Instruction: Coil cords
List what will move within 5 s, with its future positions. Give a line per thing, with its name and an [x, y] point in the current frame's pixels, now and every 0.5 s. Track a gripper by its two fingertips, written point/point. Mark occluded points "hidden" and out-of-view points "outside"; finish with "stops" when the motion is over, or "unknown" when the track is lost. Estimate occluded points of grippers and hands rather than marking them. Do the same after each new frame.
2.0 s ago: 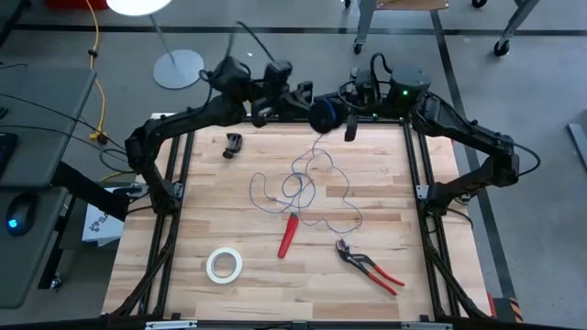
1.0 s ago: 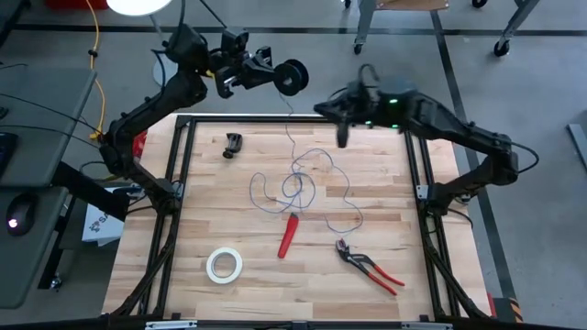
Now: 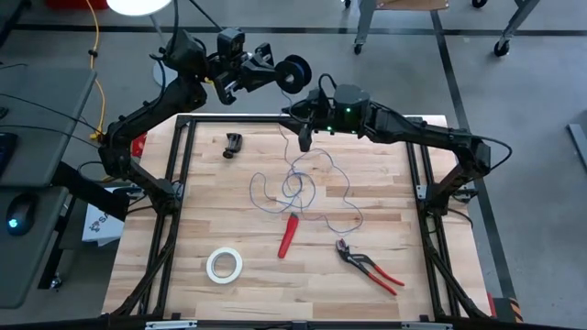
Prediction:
black wire spool: [293, 73] [293, 72] [291, 66] [276, 78] [289, 126] [315, 124] [315, 85] [306, 65] [296, 61] [289, 64] [290, 65]
robot's left gripper: [283, 74]/[283, 74] [284, 72]/[284, 72] [283, 70]/[283, 70] [268, 75]/[268, 75] [280, 128]/[280, 128] [310, 123]/[310, 123] [305, 77]/[305, 77] [296, 60]/[296, 60] [288, 62]/[288, 62] [277, 63]/[277, 63] [279, 64]/[279, 64]
robot's right gripper: [278, 120]/[282, 111] [275, 115]/[277, 111] [276, 119]/[277, 119] [308, 120]/[308, 120] [318, 96]/[318, 96] [306, 104]/[306, 104] [304, 112]/[304, 112] [307, 110]/[307, 110] [311, 109]/[313, 102] [291, 116]/[293, 107] [286, 126]/[288, 116]

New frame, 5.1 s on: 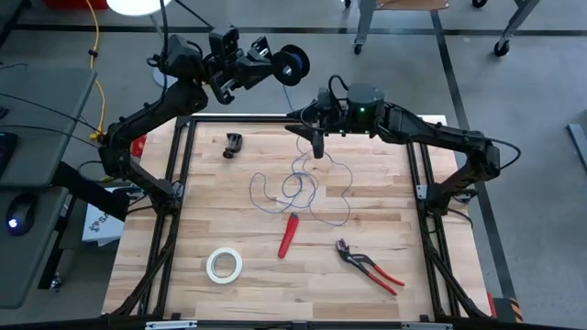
black wire spool: [291, 65] [291, 62] [291, 61] [280, 87] [283, 118] [315, 132] [318, 113] [312, 87] [308, 70] [300, 63] [290, 52]
robot's left gripper: [280, 65]/[280, 65] [280, 63]/[280, 63] [280, 62]/[280, 62] [269, 78]/[269, 78] [272, 124]/[272, 124] [311, 135]/[311, 135] [315, 108]/[315, 108] [307, 88]/[307, 88] [295, 68]/[295, 68] [291, 63]/[291, 63] [276, 52]/[276, 52]
robot's right gripper: [286, 127]/[287, 117] [289, 129]/[290, 122] [290, 127]/[290, 126] [310, 125]/[310, 125] [316, 98]/[316, 98] [309, 102]/[309, 102] [308, 107]/[308, 107] [304, 116]/[304, 116] [303, 118]/[303, 118] [303, 119]/[305, 112] [290, 122]/[293, 111]

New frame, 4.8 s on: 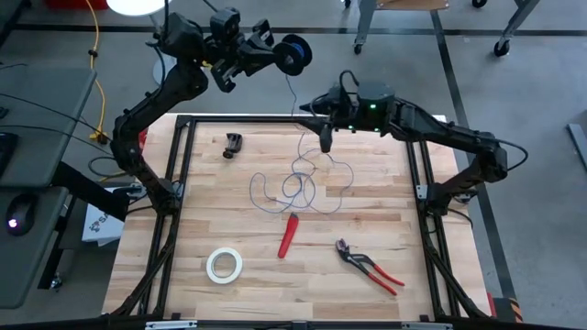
black wire spool: [293, 54] [287, 49] [284, 47] [285, 46] [263, 60] [277, 113] [312, 142] [322, 105] [303, 72] [284, 105] [311, 122]
robot's left gripper: [282, 55]/[282, 55] [273, 50]/[273, 50] [273, 49]/[273, 49] [274, 47]/[274, 47] [253, 55]/[253, 55] [269, 115]/[269, 115] [308, 143]/[308, 143] [311, 102]/[311, 102] [292, 69]/[292, 69] [277, 103]/[277, 103] [307, 137]/[307, 137]
robot's right gripper: [297, 119]/[300, 108] [288, 127]/[290, 116] [286, 127]/[287, 119] [288, 126]/[288, 126] [312, 119]/[312, 119] [319, 99]/[319, 99] [319, 101]/[319, 101] [317, 109]/[317, 109] [315, 120]/[315, 120] [316, 120]/[316, 120] [317, 113]/[317, 113]

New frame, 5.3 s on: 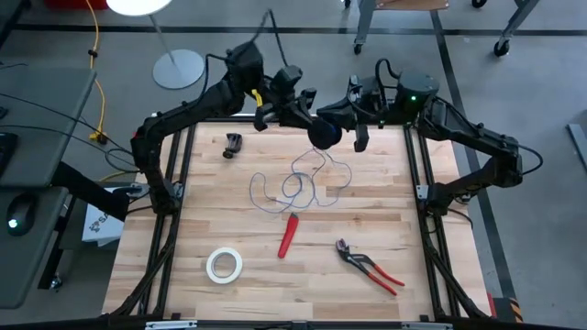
black wire spool: [325, 131] [321, 98] [317, 76] [315, 68] [303, 66] [288, 73] [286, 127] [313, 136] [308, 82] [294, 74] [288, 71]
thin blue wire: [304, 178] [301, 175] [300, 173] [299, 171] [300, 169] [302, 167] [302, 169] [300, 173] [299, 172] [297, 170] [295, 169]
robot's left gripper: [315, 130]/[315, 130] [309, 95]/[309, 95] [307, 79]/[307, 79] [303, 68]/[303, 68] [298, 56]/[298, 56] [278, 73]/[278, 73] [279, 128]/[279, 128] [308, 135]/[308, 135] [299, 79]/[299, 79] [277, 66]/[277, 66] [277, 72]/[277, 72]
robot's right gripper: [318, 111]/[318, 111] [315, 102]/[317, 96] [303, 115]/[305, 107] [304, 119]/[305, 113] [305, 123]/[305, 122] [322, 123]/[322, 123] [325, 104]/[325, 104] [312, 108]/[312, 108] [311, 114]/[311, 114] [312, 115]/[312, 115] [290, 123]/[294, 109]

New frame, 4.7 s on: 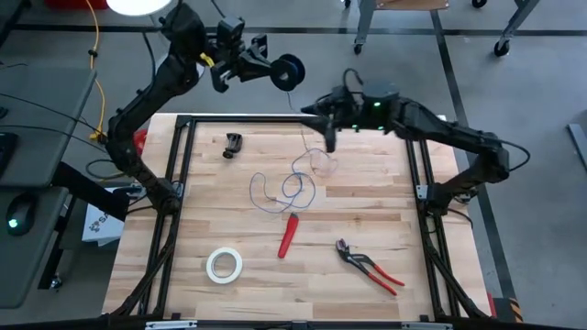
black wire spool: [287, 72] [288, 70] [278, 55] [280, 96] [289, 112] [310, 93] [307, 79] [287, 68] [278, 61] [285, 61] [289, 60]
thin blue wire: [295, 169] [295, 169] [295, 165] [297, 166] [298, 168] [297, 171] [294, 170] [290, 166] [286, 165] [282, 167] [279, 168]
robot's left gripper: [277, 71]/[277, 71] [278, 69]/[278, 69] [269, 56]/[269, 56] [261, 91]/[261, 91] [291, 129]/[291, 129] [308, 105]/[308, 105] [298, 67]/[298, 67] [281, 63]/[281, 63] [265, 65]/[265, 65] [278, 71]/[278, 71] [278, 59]/[278, 59]
robot's right gripper: [299, 120]/[301, 112] [291, 121]/[294, 111] [302, 117]/[302, 117] [321, 104]/[322, 104] [322, 90]/[322, 90] [316, 101]/[316, 101] [311, 109]/[311, 109] [312, 112]/[314, 107] [294, 124]/[298, 112] [285, 129]/[289, 114] [281, 126]/[284, 111]

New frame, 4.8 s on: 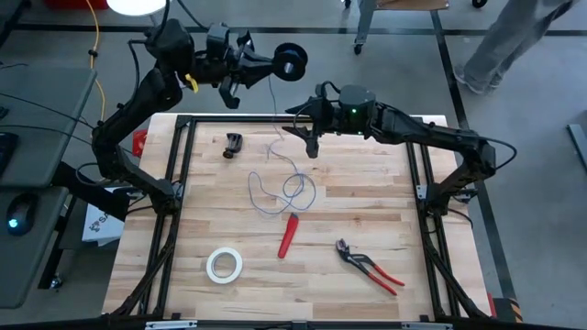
black wire spool: [290, 61] [289, 57] [291, 55] [295, 55] [299, 55] [298, 54] [287, 53] [261, 70] [283, 113] [313, 122] [309, 100]
robot's left gripper: [280, 64]/[280, 64] [277, 59]/[277, 59] [288, 61]/[288, 61] [290, 60]/[290, 60] [288, 58]/[288, 58] [288, 58]/[288, 58] [278, 49]/[278, 49] [241, 70]/[241, 70] [281, 116]/[281, 116] [305, 119]/[305, 119] [301, 98]/[301, 98]
robot's right gripper: [283, 128]/[286, 113] [277, 122]/[281, 108] [276, 127]/[278, 113] [276, 126]/[278, 114] [276, 119]/[277, 115] [276, 120]/[277, 115] [281, 121]/[281, 120] [312, 113]/[312, 113] [311, 98]/[311, 98] [308, 103]/[308, 103] [300, 104]/[300, 104]

